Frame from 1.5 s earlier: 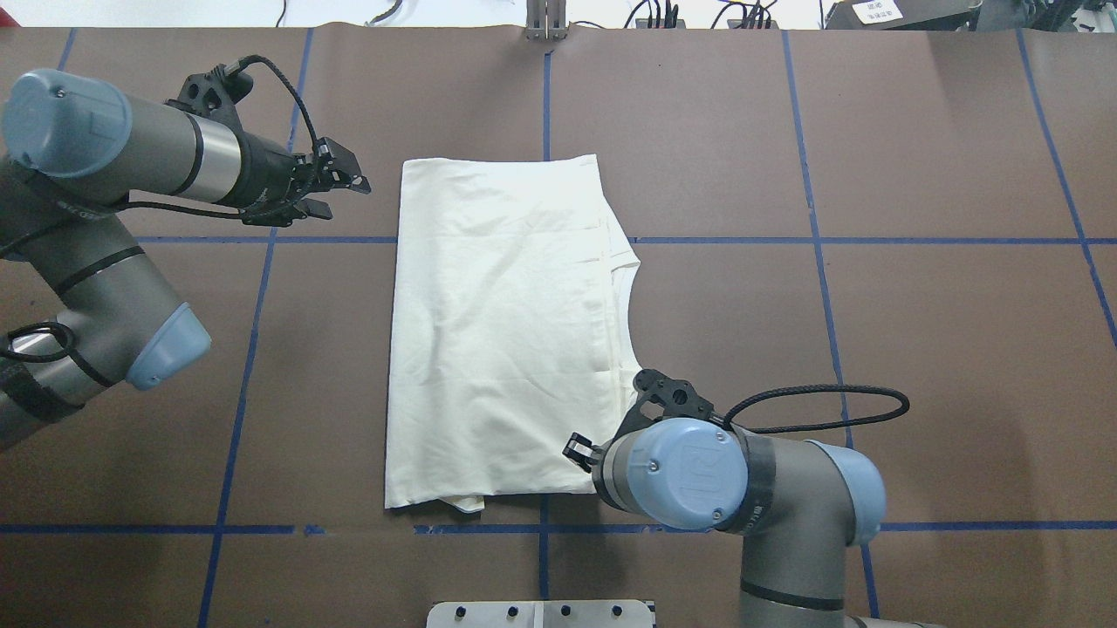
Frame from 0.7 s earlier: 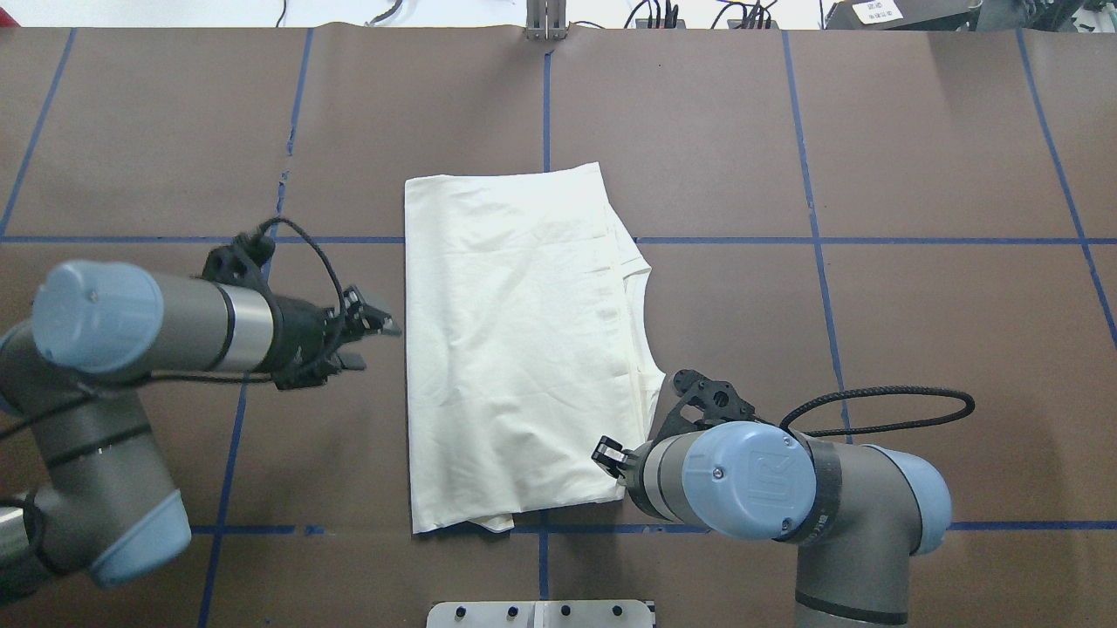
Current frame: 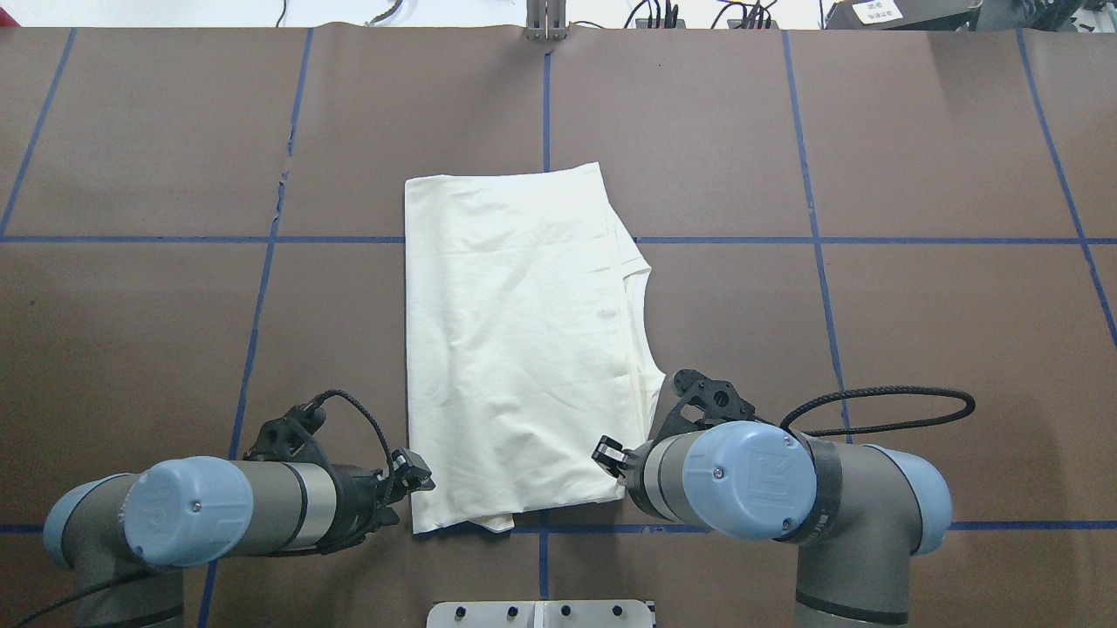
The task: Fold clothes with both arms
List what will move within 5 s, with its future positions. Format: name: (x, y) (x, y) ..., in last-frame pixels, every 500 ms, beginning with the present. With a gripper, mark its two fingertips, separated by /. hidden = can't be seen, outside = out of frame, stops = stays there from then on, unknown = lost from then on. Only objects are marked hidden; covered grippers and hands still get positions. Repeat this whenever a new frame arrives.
cream shirt: (524, 347) (524, 347) (524, 347) (524, 347) (527, 351) (542, 382) (553, 397) (552, 351) (554, 333) (552, 321) (548, 312)
robot's left gripper: (397, 514)/(431, 482) (402, 531)/(430, 506) (406, 543)/(432, 521) (415, 541)/(427, 531) (422, 526)/(423, 525) (423, 540)/(423, 539) (427, 537)/(427, 536) (449, 376)/(449, 376) (438, 269)/(439, 269) (450, 242)/(450, 241) (430, 207)/(445, 197)
robot's right gripper: (625, 477)/(627, 478) (625, 477)/(627, 478) (624, 477)/(627, 478) (625, 477)/(627, 478) (625, 477)/(628, 478) (641, 530)/(644, 532) (650, 538)/(653, 540) (650, 409)/(652, 411) (662, 323)/(664, 326) (655, 290)/(657, 292) (649, 228)/(680, 246)

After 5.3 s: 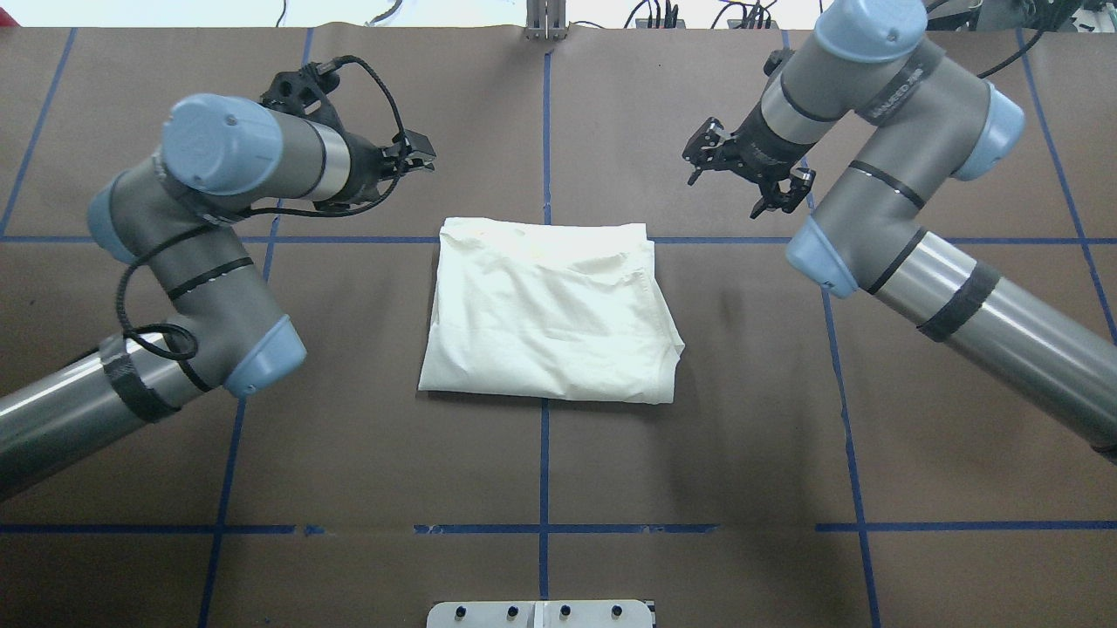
robot's left gripper: (377, 194)/(424, 168) (193, 176)/(253, 170) outside outside outside outside outside outside outside outside outside
robot's right gripper: (697, 184)/(752, 213) (848, 149)/(908, 171) (1055, 126)/outside outside outside outside outside outside outside outside outside

